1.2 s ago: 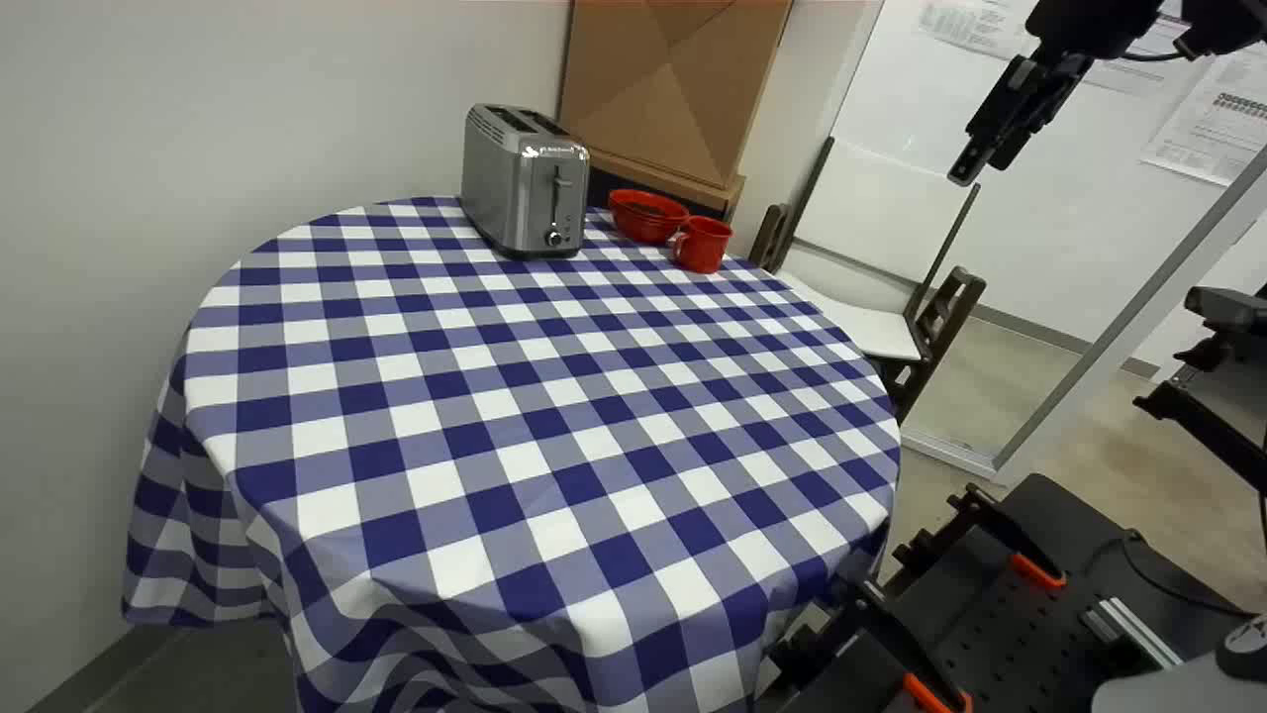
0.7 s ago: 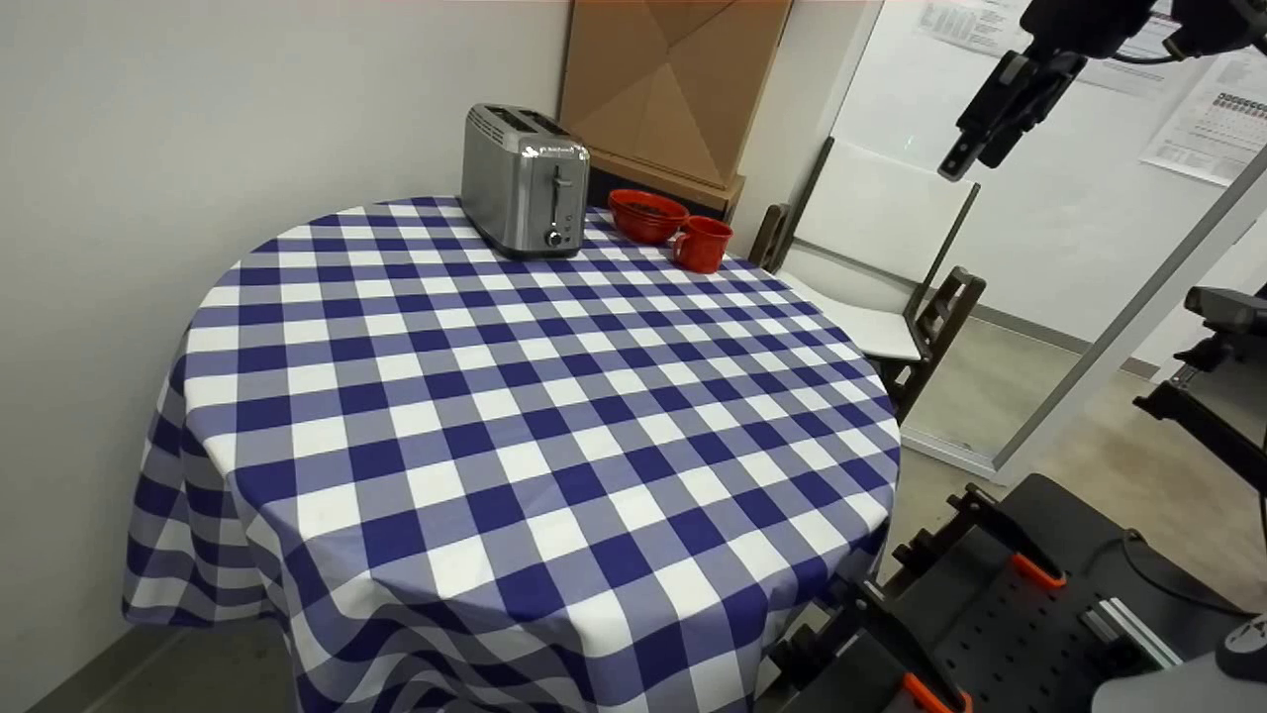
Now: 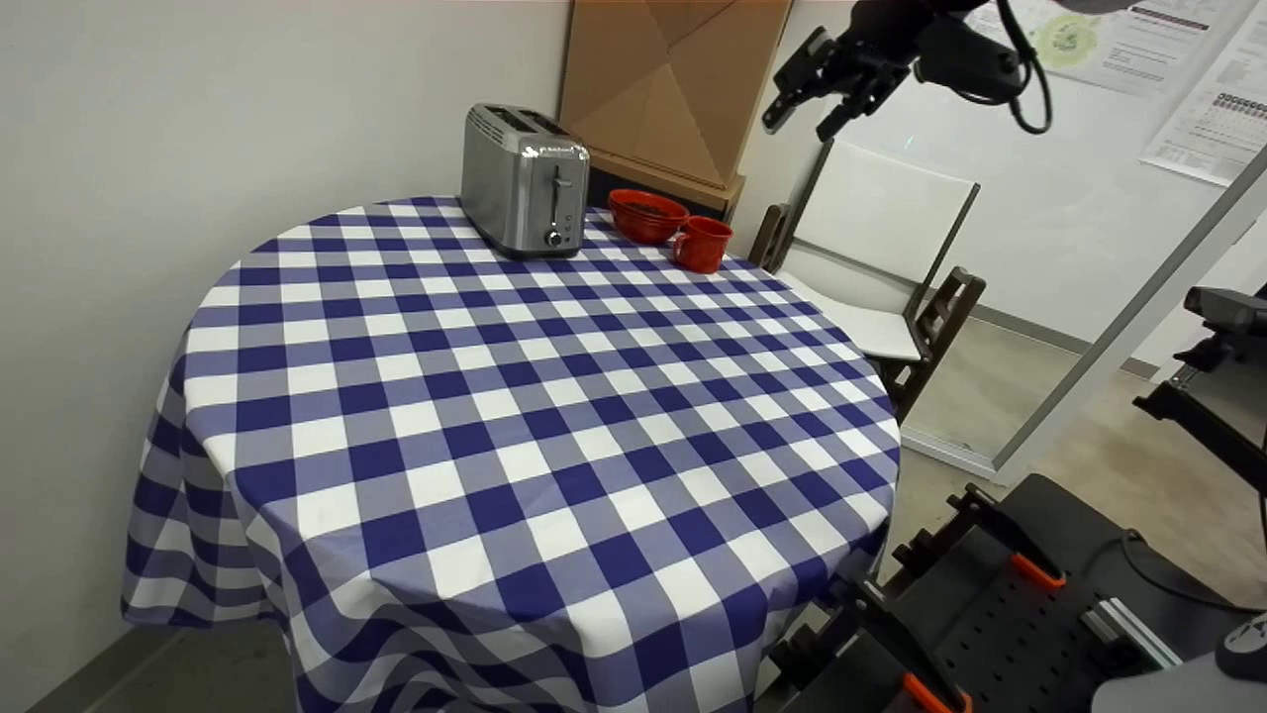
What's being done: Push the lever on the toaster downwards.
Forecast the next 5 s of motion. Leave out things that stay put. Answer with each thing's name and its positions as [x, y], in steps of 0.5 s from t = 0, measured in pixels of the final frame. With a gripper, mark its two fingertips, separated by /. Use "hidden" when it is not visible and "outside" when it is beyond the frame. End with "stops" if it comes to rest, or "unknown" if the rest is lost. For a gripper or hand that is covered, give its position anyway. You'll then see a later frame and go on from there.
black toaster lever: [564, 182] [564, 182] [564, 182] [564, 182] [564, 182] [564, 182] [562, 182] [559, 190] [555, 210] stops
gripper: [818, 135]/[768, 129] [707, 99]/[653, 79] [655, 121]/[608, 109] [602, 128]/[580, 122] [563, 116]/[561, 115] [557, 141]/[555, 140] [564, 170]/[562, 169] [553, 184]/[552, 184] [552, 213]/[551, 213] [555, 214]/[549, 212] [576, 202]/[541, 192]

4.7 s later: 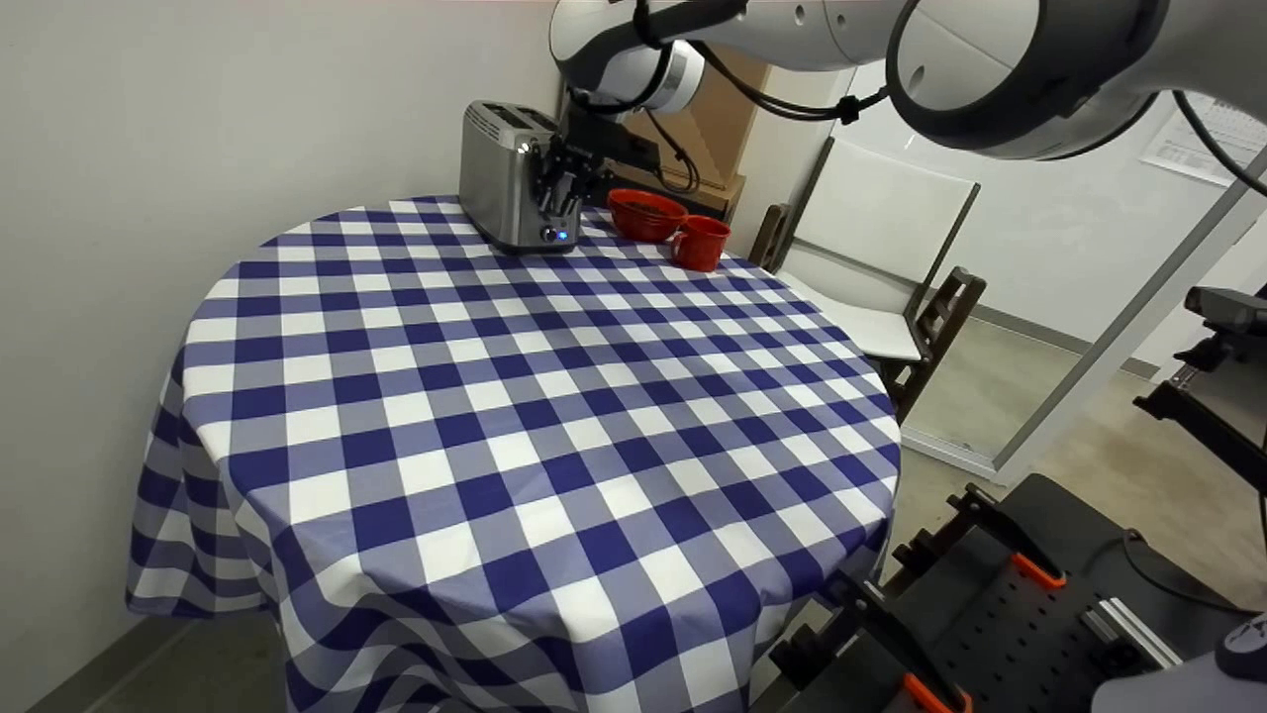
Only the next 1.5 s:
gripper: [562, 214]/[543, 209] [592, 184]/[546, 170] [614, 195]/[566, 181] [635, 210]/[585, 198]

